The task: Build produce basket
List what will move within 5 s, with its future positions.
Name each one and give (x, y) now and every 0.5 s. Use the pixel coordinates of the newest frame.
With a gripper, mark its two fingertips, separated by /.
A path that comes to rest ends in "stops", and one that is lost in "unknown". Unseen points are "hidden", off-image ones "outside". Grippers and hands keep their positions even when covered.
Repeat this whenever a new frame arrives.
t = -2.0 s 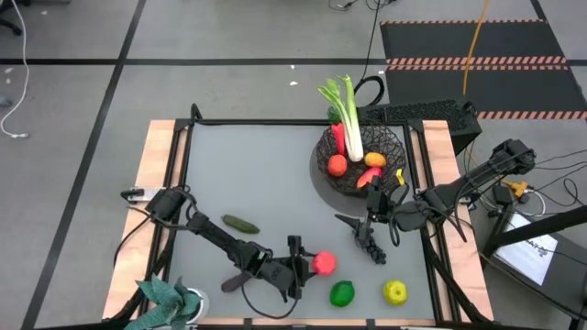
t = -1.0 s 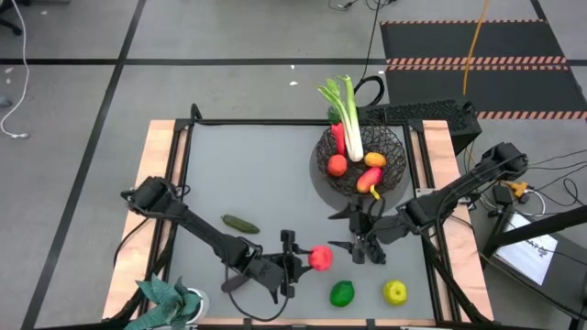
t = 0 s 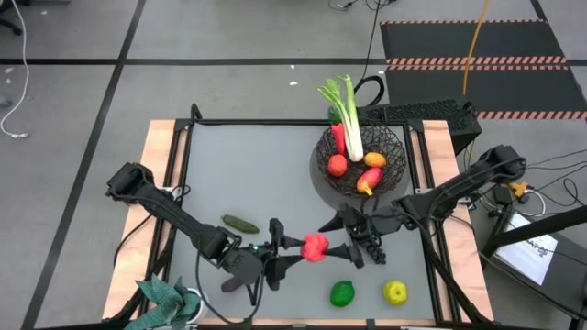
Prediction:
red bell pepper: (314, 247) (313, 240) (321, 232) (336, 216) (336, 217) (337, 215) (339, 212) (341, 210) (337, 211) (348, 174) (354, 158)
robot's left gripper: (305, 244)/(304, 256) (303, 235)/(303, 248) (284, 221)/(292, 243) (283, 233)/(289, 254) (280, 241)/(285, 260) (279, 242)/(284, 261) (280, 241)/(284, 260) (282, 236)/(287, 254) (284, 238)/(287, 256) (282, 244)/(284, 262) (276, 238)/(280, 260)
robot's right gripper: (321, 252)/(318, 232) (318, 248)/(315, 232) (327, 239)/(323, 221) (342, 225)/(340, 204) (340, 225)/(341, 204) (340, 224)/(341, 204) (343, 223)/(343, 200) (348, 220)/(343, 199) (341, 220)/(340, 199) (346, 172)/(358, 159) (350, 165)/(362, 154)

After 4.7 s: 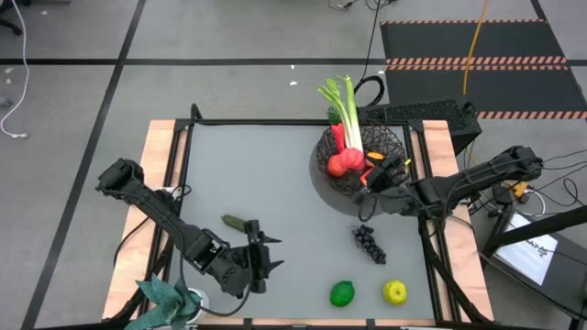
red bell pepper: (353, 159) (355, 157) (363, 166) (359, 169) stops
purple eggplant: hidden (242, 278) (242, 278) (242, 278) (244, 277) (244, 271) (252, 273) (269, 268) (282, 271) (284, 275) (284, 269)
robot's left gripper: (281, 242)/(283, 261) (278, 238)/(281, 261) (274, 247)/(277, 270) (259, 251)/(262, 274) (245, 254)/(249, 275) (245, 263)/(247, 275) (256, 273)/(255, 277) (267, 266)/(266, 267) (274, 257)/(273, 261) (278, 258)/(274, 275) (279, 260)/(276, 271)
robot's right gripper: (349, 167)/(362, 155) (352, 163)/(365, 152) (348, 164)/(363, 150) (344, 185)/(354, 164) (342, 187)/(352, 167) stops

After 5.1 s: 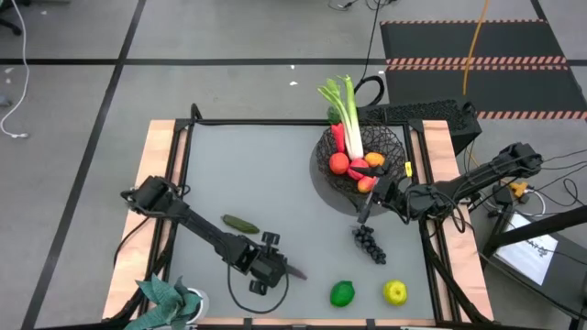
purple eggplant: (283, 267) (287, 249) (281, 237) (278, 235) (278, 231) (277, 228) (273, 226) (274, 226) (274, 225) (277, 222) (287, 221)
robot's left gripper: (278, 259)/(275, 268) (283, 239)/(280, 251) (276, 225)/(274, 237) (274, 229)/(271, 240) (276, 224)/(275, 234) (280, 218)/(282, 232) (281, 217)/(282, 230) (283, 217)/(284, 230) (284, 217)/(284, 230) (282, 216)/(283, 237) (267, 204)/(272, 231)
robot's right gripper: (340, 189)/(350, 168) (340, 189)/(350, 168) (340, 189)/(350, 168) (339, 188)/(350, 168) (340, 188)/(350, 168) (340, 186)/(350, 166) (340, 185)/(350, 166) (302, 228)/(304, 203) (274, 233)/(277, 211) (275, 224)/(276, 214) (289, 220)/(289, 210)

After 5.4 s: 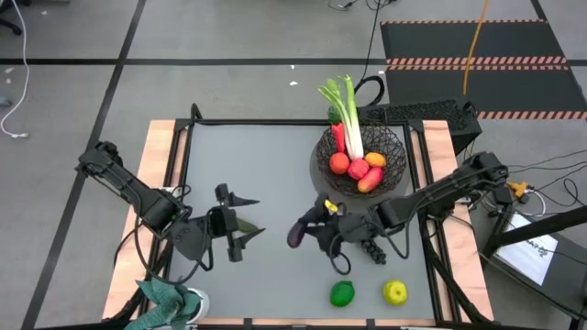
purple eggplant: (299, 230) (300, 216) (294, 198) (295, 189) (318, 157) (335, 150) (341, 155) stops
robot's left gripper: (260, 202)/(266, 228) (259, 205)/(265, 231) (258, 205)/(264, 230) (257, 204)/(263, 229) (256, 219)/(261, 243) (257, 220)/(262, 245) (255, 220)/(258, 244) (245, 220)/(247, 242) (237, 209)/(239, 228) (240, 215)/(240, 226) (242, 217)/(242, 225)
robot's right gripper: (300, 228)/(298, 221) (303, 215)/(303, 209) (293, 200)/(295, 192) (295, 189)/(298, 181) (322, 150)/(327, 144) (326, 155)/(333, 150) (325, 168)/(336, 156) (333, 192)/(339, 177) stops

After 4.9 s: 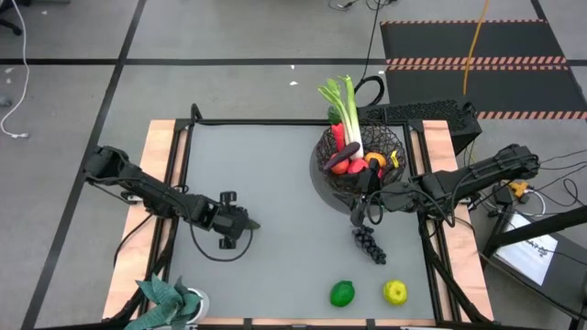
green cucumber: (241, 222) (243, 222) (243, 221) (243, 221) (253, 226) (266, 230) (269, 233) (278, 226) (285, 216) (290, 206) (289, 212)
robot's left gripper: (240, 217)/(240, 224) (242, 214)/(243, 227) (240, 211)/(241, 226) (237, 213)/(237, 225) (253, 221)/(251, 230) (266, 217)/(263, 225) (267, 220)/(262, 226) (274, 214)/(271, 221) (280, 200)/(281, 210) (285, 205)/(288, 214) (284, 203)/(285, 213)
robot's right gripper: (333, 194)/(339, 178) (333, 194)/(339, 178) (333, 194)/(339, 178) (333, 194)/(339, 178) (333, 194)/(339, 178) (333, 194)/(339, 178) (332, 194)/(338, 178) (328, 197)/(334, 181) (323, 197)/(329, 180) (322, 196)/(328, 179) (309, 211)/(312, 193)

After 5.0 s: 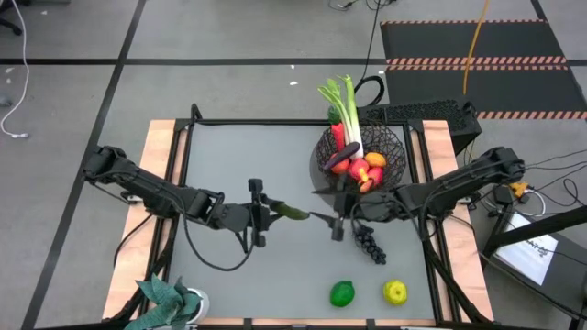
green cucumber: (289, 212) (285, 196) (287, 198) (289, 200) (299, 193) (344, 159) (370, 146) (373, 151) stops
robot's left gripper: (284, 203)/(285, 213) (278, 188)/(279, 198) (280, 187)/(281, 197) (281, 191)/(282, 202) (272, 188)/(276, 210) (266, 187)/(273, 210) (268, 191)/(274, 215) (268, 191)/(274, 215) (269, 188)/(274, 212) (271, 185)/(277, 209) (272, 185)/(279, 209)
robot's right gripper: (309, 211)/(312, 193) (295, 213)/(300, 195) (291, 207)/(295, 194) (292, 203)/(293, 200) (302, 200)/(302, 196) (351, 164)/(354, 161) (371, 152)/(374, 150) (364, 158)/(375, 150) (338, 193)/(344, 181) (350, 269)/(348, 253) (347, 301)/(340, 279)

